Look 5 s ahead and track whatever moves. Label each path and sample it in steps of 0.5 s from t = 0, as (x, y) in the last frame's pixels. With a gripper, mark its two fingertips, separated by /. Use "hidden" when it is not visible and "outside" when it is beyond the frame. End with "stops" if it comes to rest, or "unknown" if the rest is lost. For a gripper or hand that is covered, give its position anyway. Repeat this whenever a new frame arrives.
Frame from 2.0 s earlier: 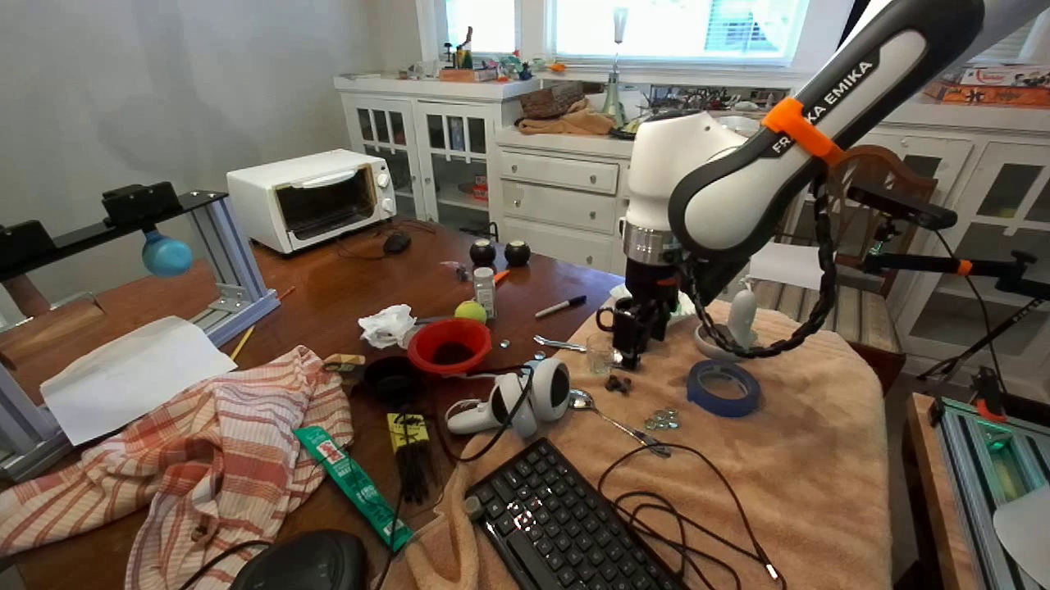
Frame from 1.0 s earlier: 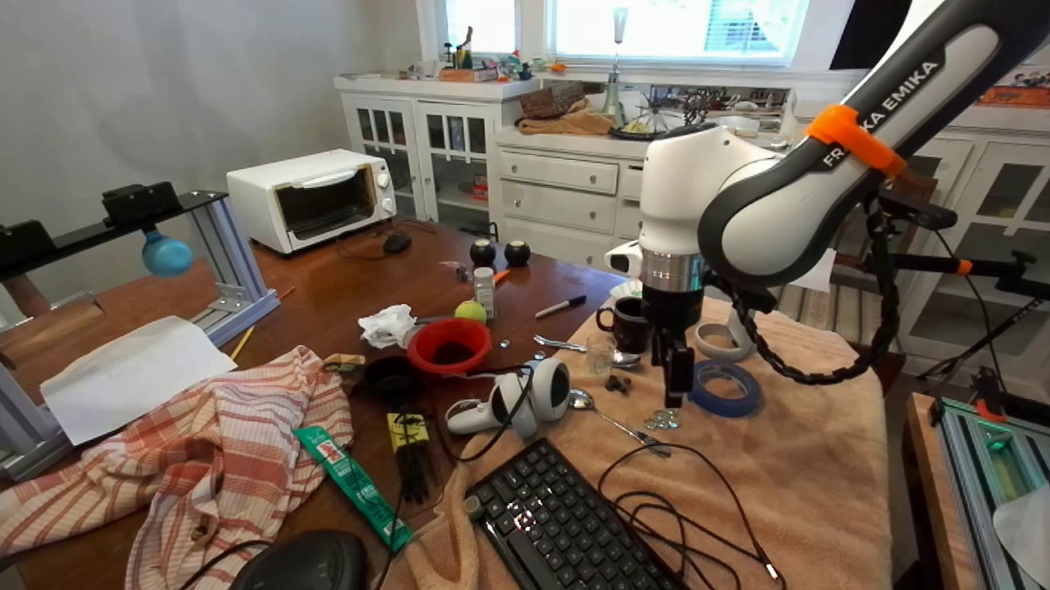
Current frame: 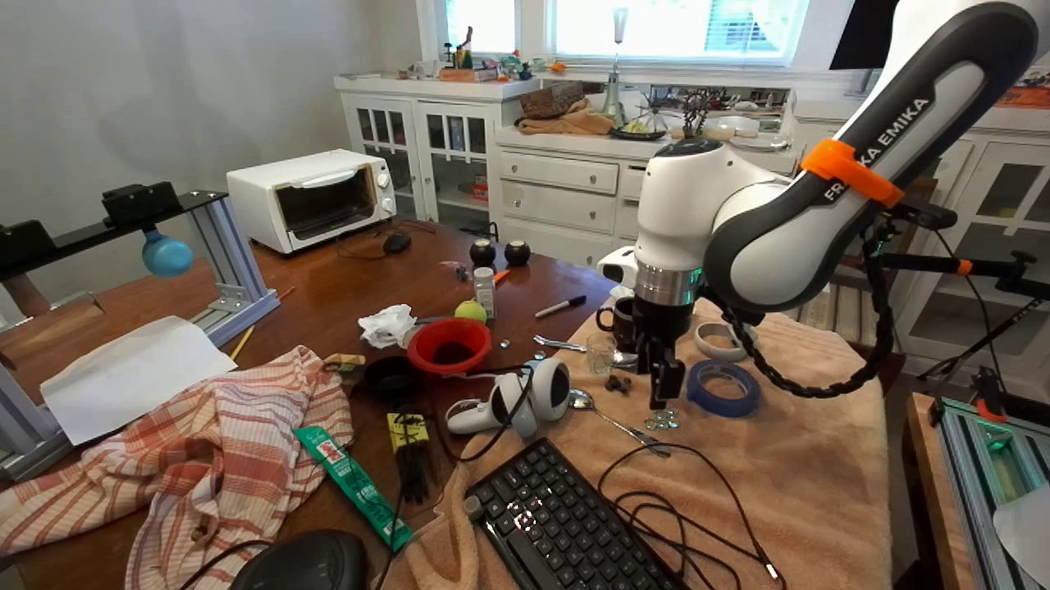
gripper: (643, 373)/(657, 406) (649, 387)/(662, 415) (647, 398)/(661, 426) (643, 405)/(655, 433) (643, 409)/(652, 431) (645, 413)/(652, 430) (646, 417)/(651, 430) (644, 416)/(649, 427) (614, 381)/(616, 391) (592, 344)/(591, 353) (594, 330)/(592, 338)

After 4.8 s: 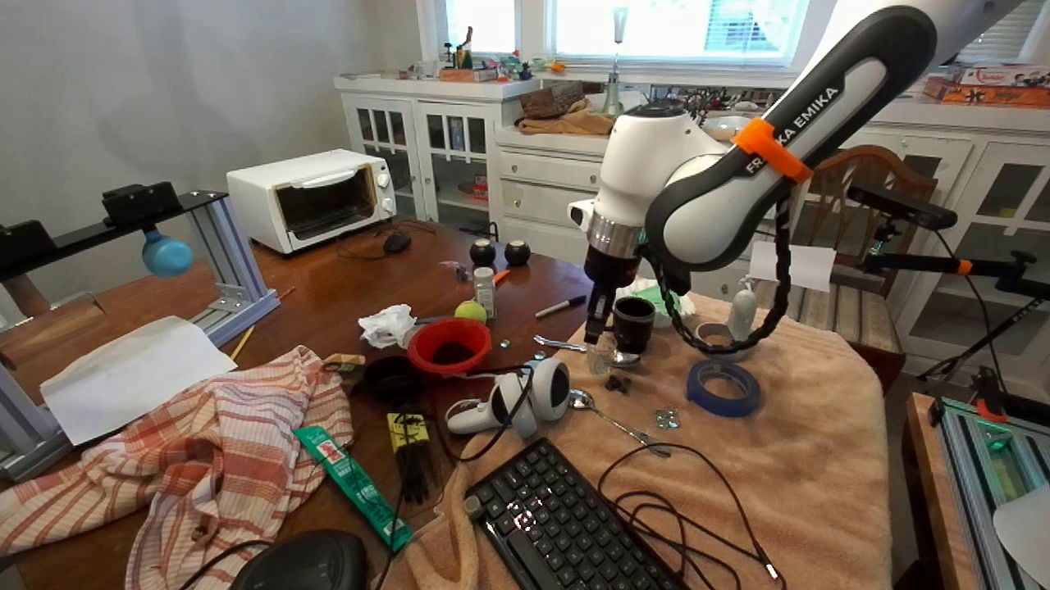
gripper: (592, 333)/(590, 341) (597, 329)/(595, 337) (605, 323)/(600, 349) (642, 342)/(646, 381) (653, 358)/(669, 399) (656, 366)/(683, 406) (651, 369)/(685, 407) (650, 382)/(690, 420) (652, 395)/(686, 424) (653, 406)/(682, 431) (655, 417)/(679, 437)

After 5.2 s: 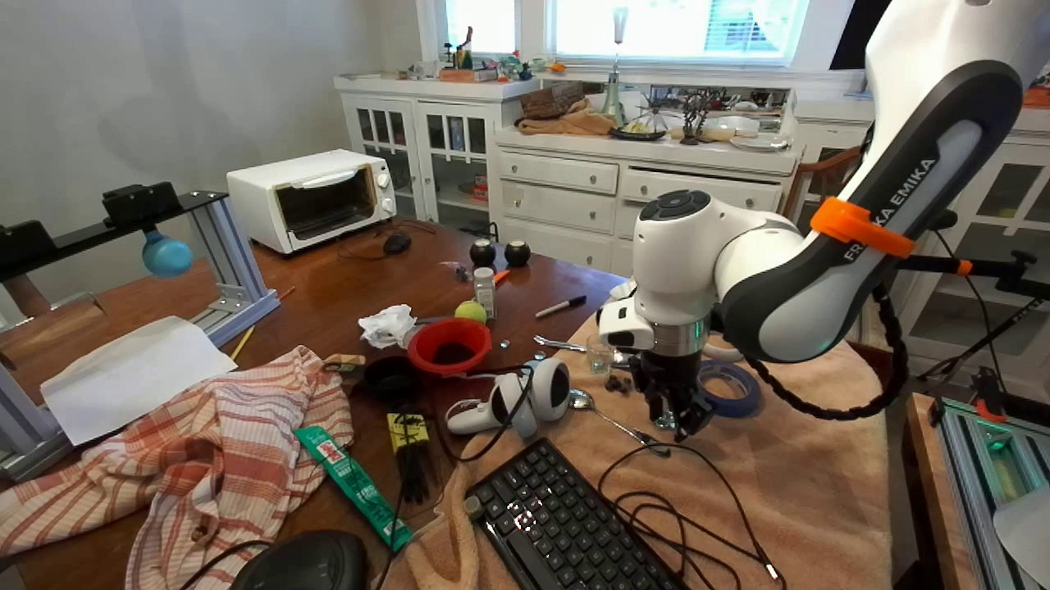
gripper: (656, 418)/(679, 437) (655, 416)/(676, 434) (656, 418)/(674, 432) (657, 419)/(674, 432) (657, 421)/(669, 430) (658, 422)/(665, 427) (657, 420)/(661, 423) (654, 417)/(659, 421) (640, 382)/(643, 386) (613, 332)/(615, 335) (605, 332)/(606, 335)

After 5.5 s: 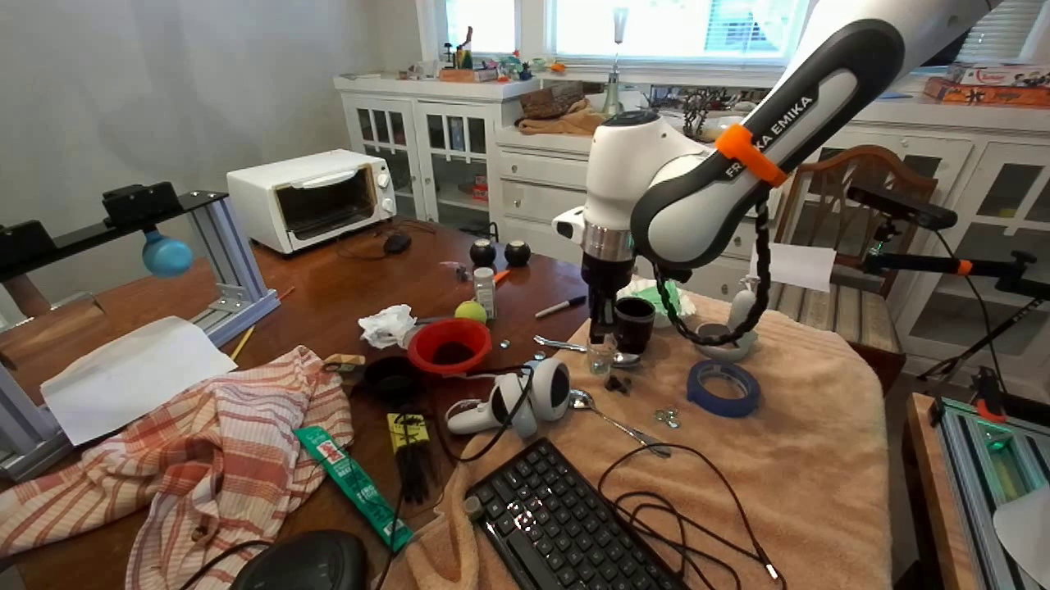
gripper: (596, 337)/(596, 341) (597, 330)/(604, 354) (625, 335)/(646, 372) (647, 367)/(671, 403) (654, 389)/(667, 409) (650, 400)/(661, 418) (651, 403)/(661, 419) (654, 404)/(662, 417) (655, 406)/(662, 418) (657, 411)/(660, 416) (649, 398)/(651, 403)

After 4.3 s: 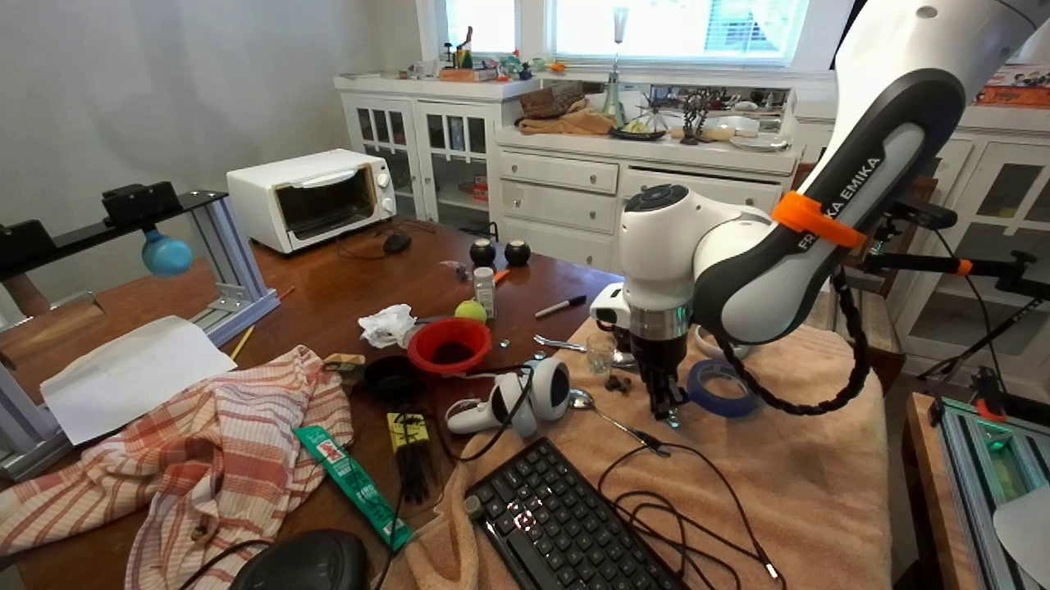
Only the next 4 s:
gripper: (657, 410)/(661, 415) (655, 408)/(658, 413) (633, 369)/(635, 373) (613, 330)/(614, 334) (604, 326)/(605, 330) (599, 333)/(600, 339) (598, 315)/(599, 338) (626, 309)/(634, 343) (653, 302)/(654, 336)

